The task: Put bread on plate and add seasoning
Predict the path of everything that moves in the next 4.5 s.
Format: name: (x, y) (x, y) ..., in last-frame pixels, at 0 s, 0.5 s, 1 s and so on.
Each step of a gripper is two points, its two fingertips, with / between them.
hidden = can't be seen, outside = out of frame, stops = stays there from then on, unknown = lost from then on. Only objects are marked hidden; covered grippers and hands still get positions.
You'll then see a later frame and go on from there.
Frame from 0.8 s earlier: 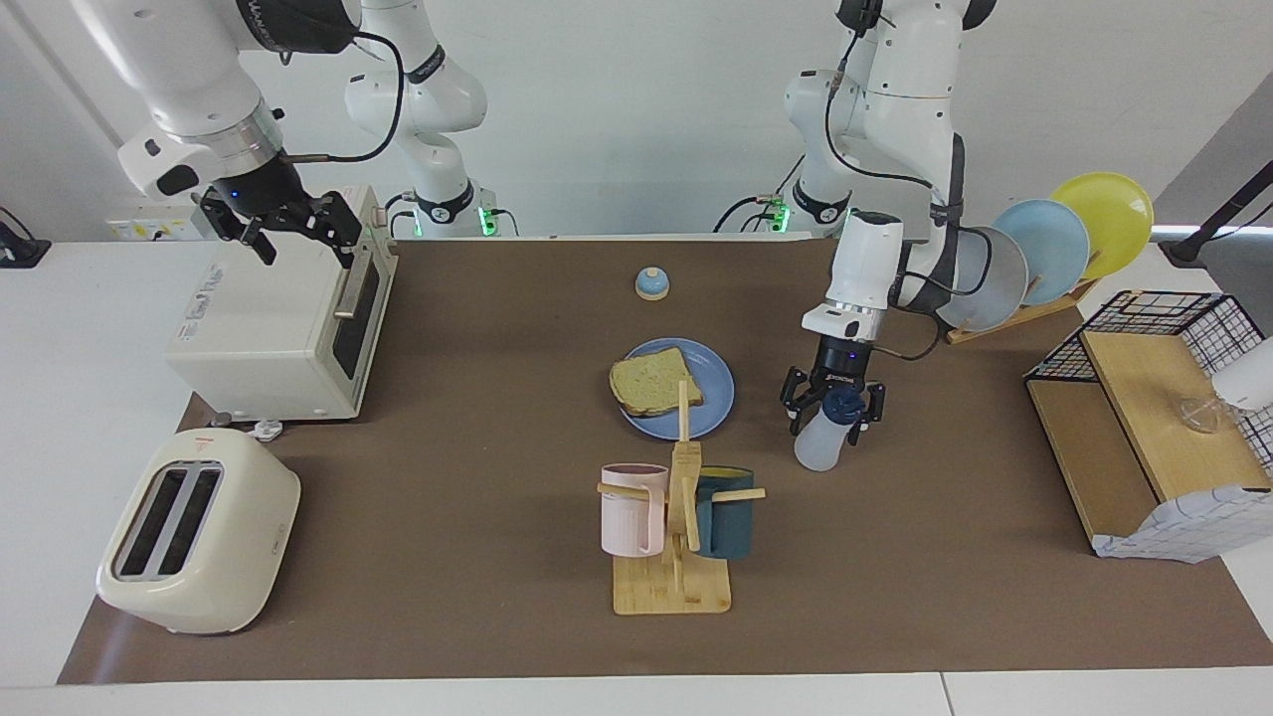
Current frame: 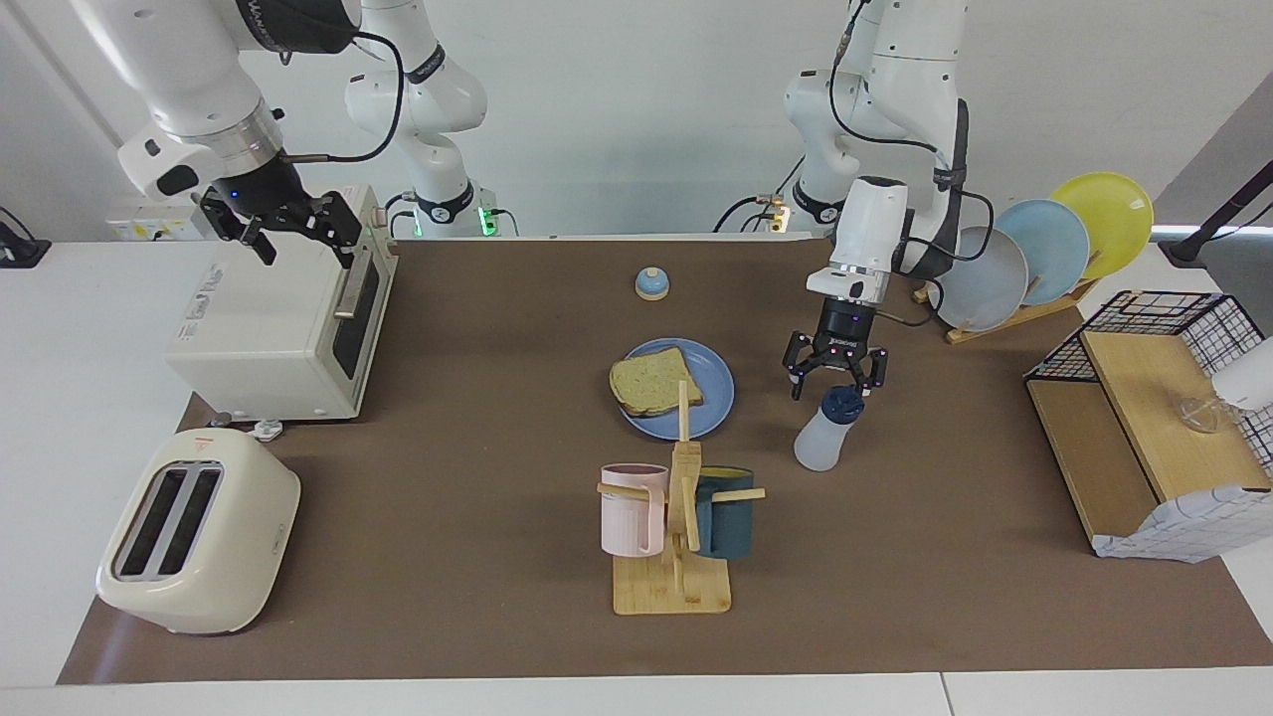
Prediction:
robot's left gripper: (800, 400)/(854, 410) (781, 365)/(836, 375) (754, 312)/(812, 320) (784, 282)/(848, 282) (832, 286)/(900, 283) (873, 293)/(941, 286) (903, 286)/(972, 275) (915, 273)/(983, 263) (922, 265)/(989, 261) (906, 255)/(973, 253)

